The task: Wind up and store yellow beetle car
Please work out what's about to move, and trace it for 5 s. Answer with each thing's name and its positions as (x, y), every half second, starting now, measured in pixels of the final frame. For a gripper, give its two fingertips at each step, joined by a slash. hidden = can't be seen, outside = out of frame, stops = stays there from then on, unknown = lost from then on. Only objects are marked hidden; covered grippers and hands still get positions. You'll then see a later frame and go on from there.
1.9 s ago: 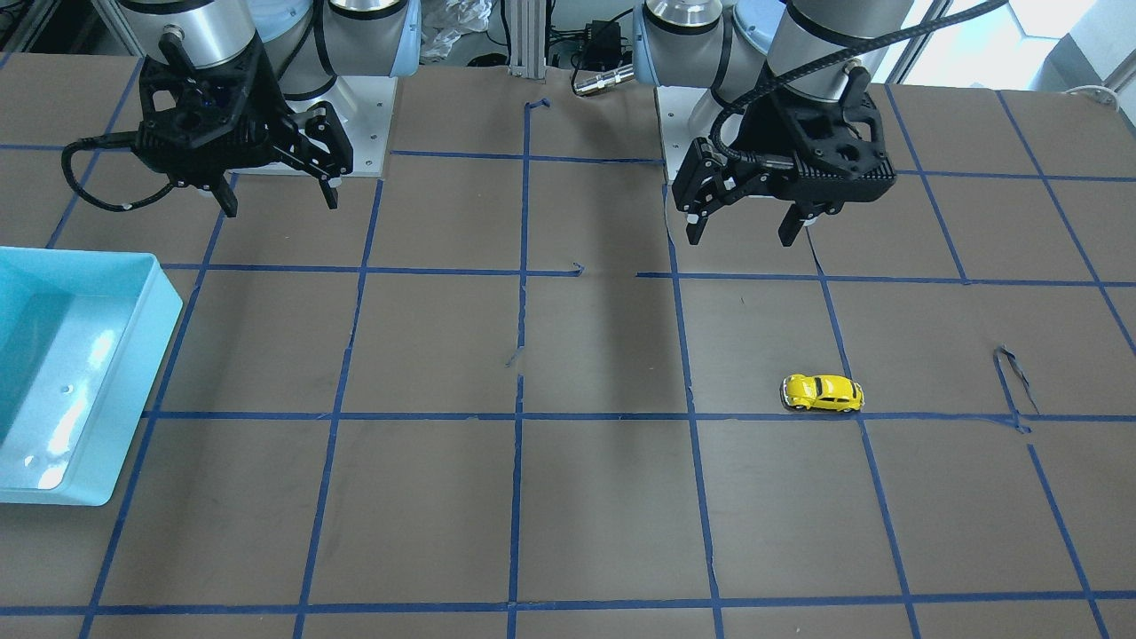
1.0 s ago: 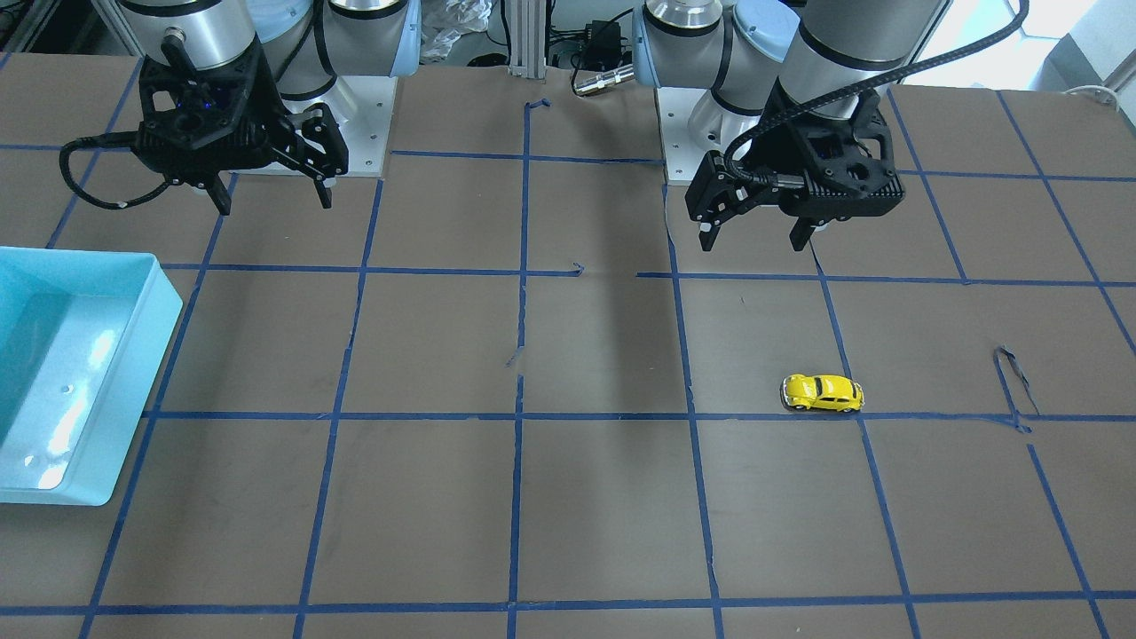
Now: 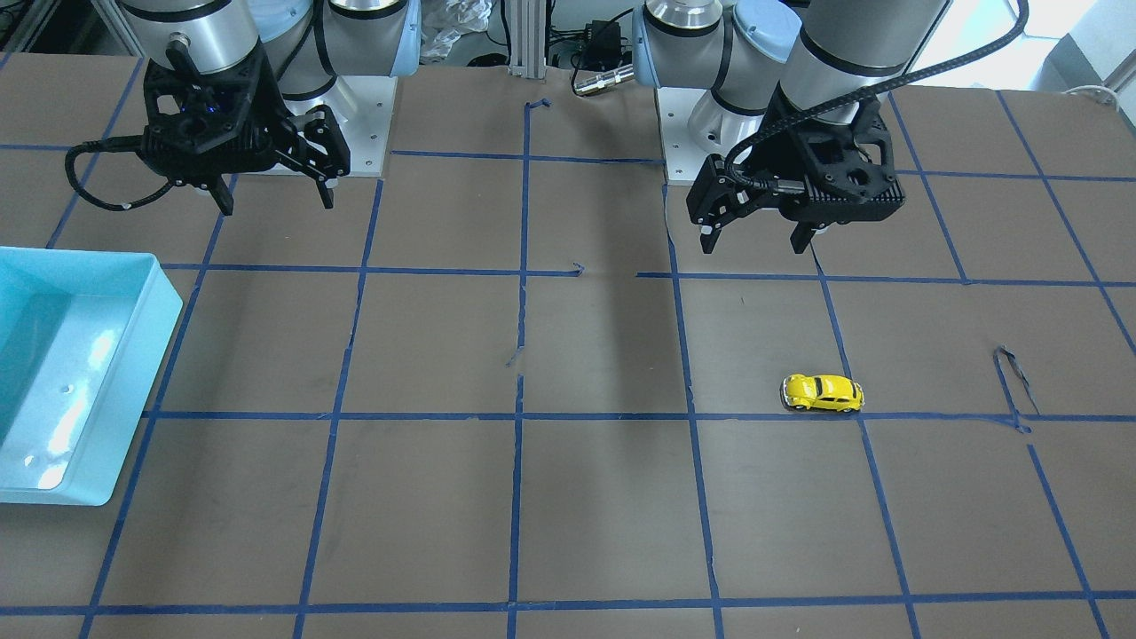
robot's left gripper: (790, 247)/(708, 247) (790, 247)/(708, 247) (790, 247)/(708, 247) (790, 247)/(708, 247) (791, 247)/(708, 247) (785, 295)/(709, 274) (815, 353)/(763, 304) (841, 391)/(824, 329) (839, 408)/(832, 355) (842, 413)/(832, 363) (835, 414)/(826, 367)

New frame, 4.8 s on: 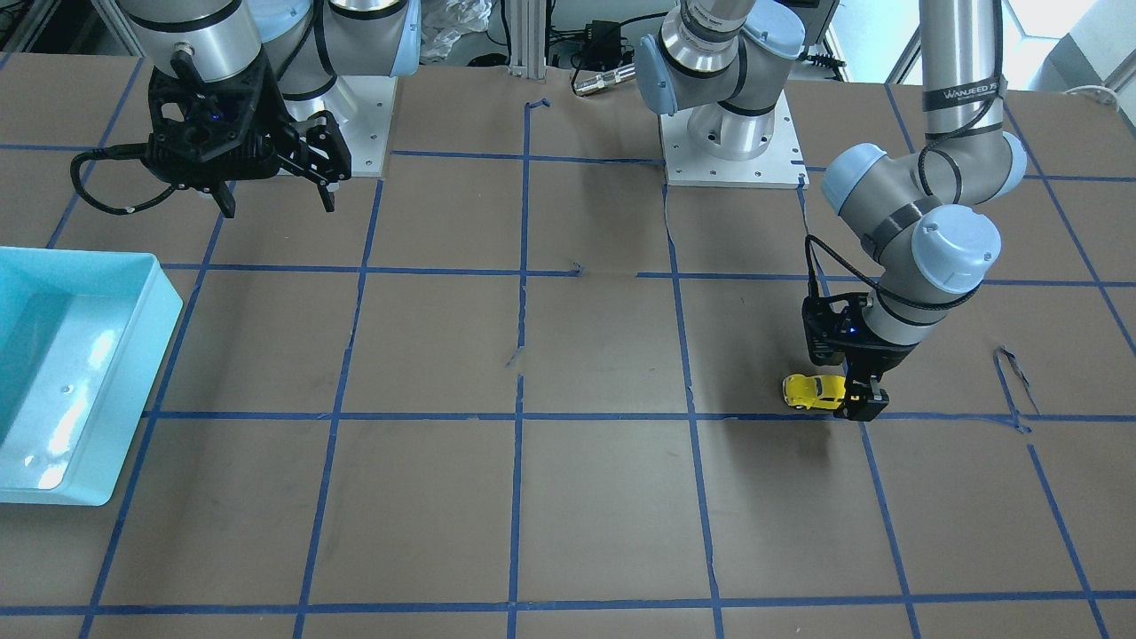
yellow beetle toy car: (822, 392) (822, 392) (822, 392) (824, 394) (826, 395) (828, 397) (835, 399) (846, 399) (858, 397) (869, 396) (882, 395)
robot's left gripper: (839, 414)/(829, 365) (834, 413)/(825, 369) (833, 409)/(826, 374) (832, 406)/(827, 379) (832, 406)/(827, 382) (835, 406)/(830, 383) (839, 407)/(835, 384) (854, 407)/(849, 384) (864, 409)/(858, 385) (875, 406)/(870, 383) (892, 404)/(886, 381)

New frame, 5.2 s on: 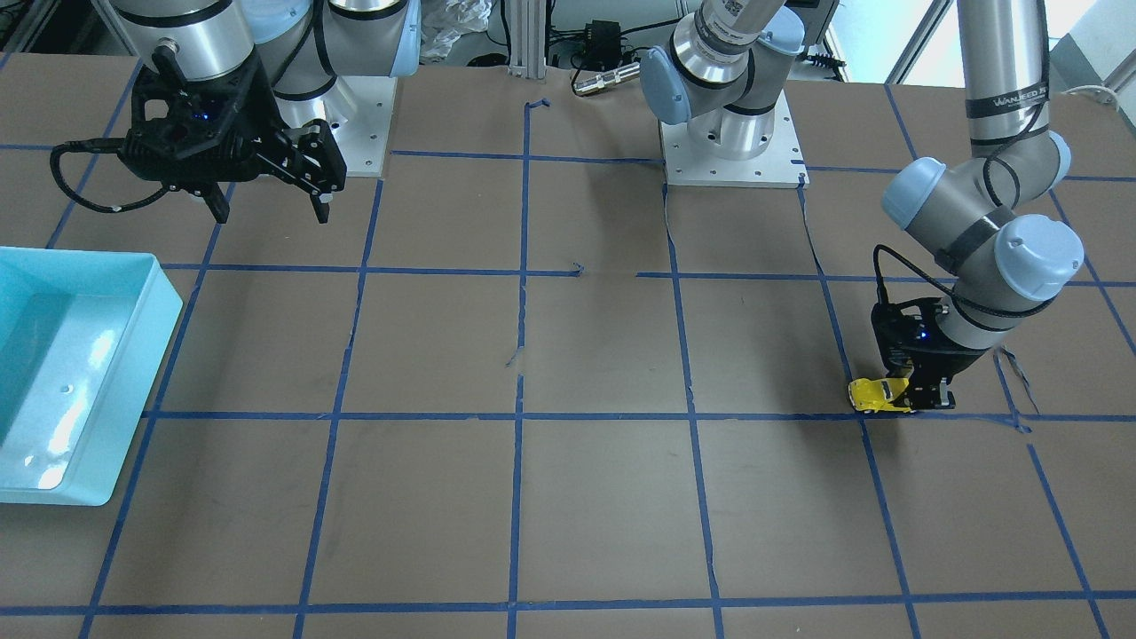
yellow beetle toy car: (887, 394) (892, 393) (897, 393) (868, 392) (743, 393) (618, 394) (504, 395) (392, 395) (314, 396) stops
robot's left gripper: (895, 405)/(889, 382) (899, 405)/(892, 382) (906, 404)/(899, 381) (908, 404)/(900, 376) (919, 414)/(902, 360) (918, 412)/(899, 358) (892, 403)/(863, 348) (839, 365)/(789, 309) (775, 294)/(696, 260) (794, 231)/(706, 213) (822, 213)/(734, 205)
robot's right gripper: (320, 217)/(229, 216) (319, 217)/(228, 216) (318, 217)/(227, 216) (318, 217)/(227, 216) (318, 217)/(226, 216) (318, 217)/(226, 216) (317, 217)/(226, 216) (311, 214)/(219, 217) (265, 225)/(173, 247) (256, 270)/(185, 319) (273, 317)/(230, 374)

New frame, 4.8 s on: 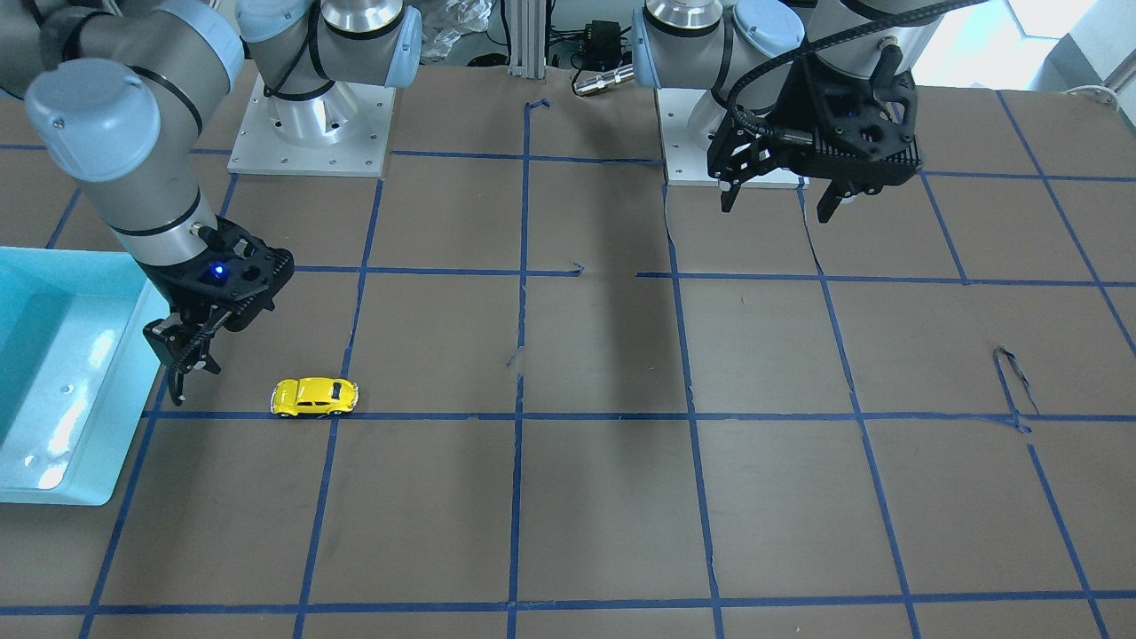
yellow beetle toy car: (314, 396) (315, 396) (317, 396) (318, 396) (295, 397) (272, 398) (232, 395) (138, 375) (44, 355) (30, 357) (41, 366)
robot's right gripper: (264, 306)/(213, 362) (284, 336)/(254, 395) (308, 359)/(290, 419) (318, 375)/(301, 434) (319, 382)/(308, 425) (297, 392)/(288, 423) (229, 374)/(214, 408) (83, 339)/(61, 377) (10, 325)/outside (29, 327)/(11, 359) (43, 346)/(26, 377)

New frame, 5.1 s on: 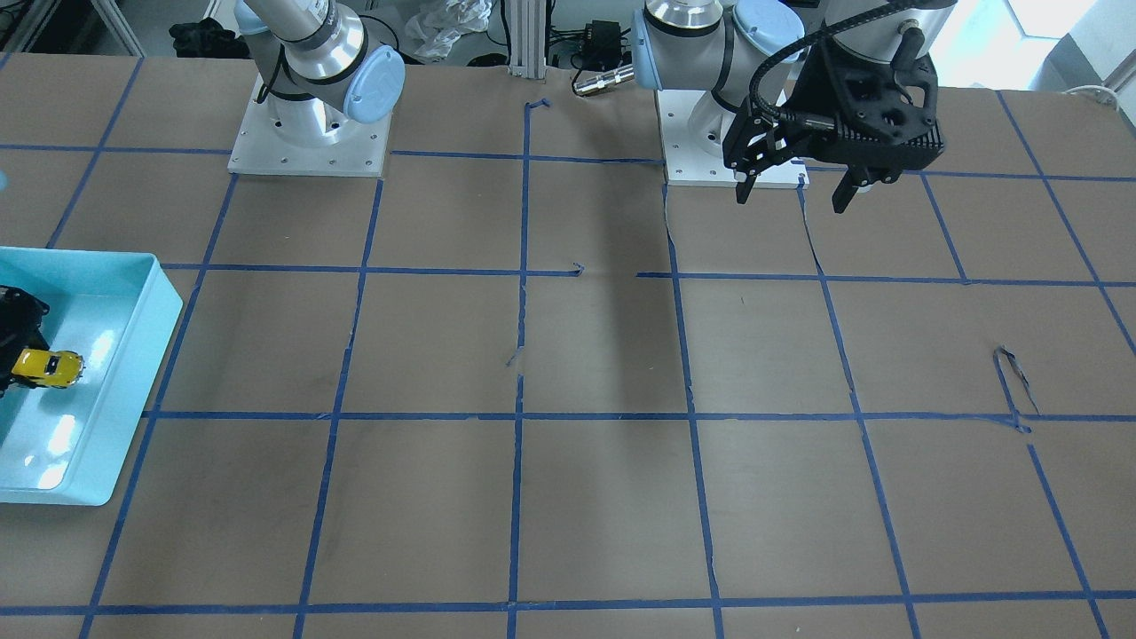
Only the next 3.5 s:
yellow beetle toy car: (43, 367) (57, 389) (62, 398) stops
robot's right gripper: (44, 348)/(27, 379) (61, 357)/(44, 391) (53, 341)/(16, 399) (36, 267)/outside (44, 212)/outside (160, 213)/(70, 208) (282, 212)/(196, 201) (306, 208)/(221, 197)

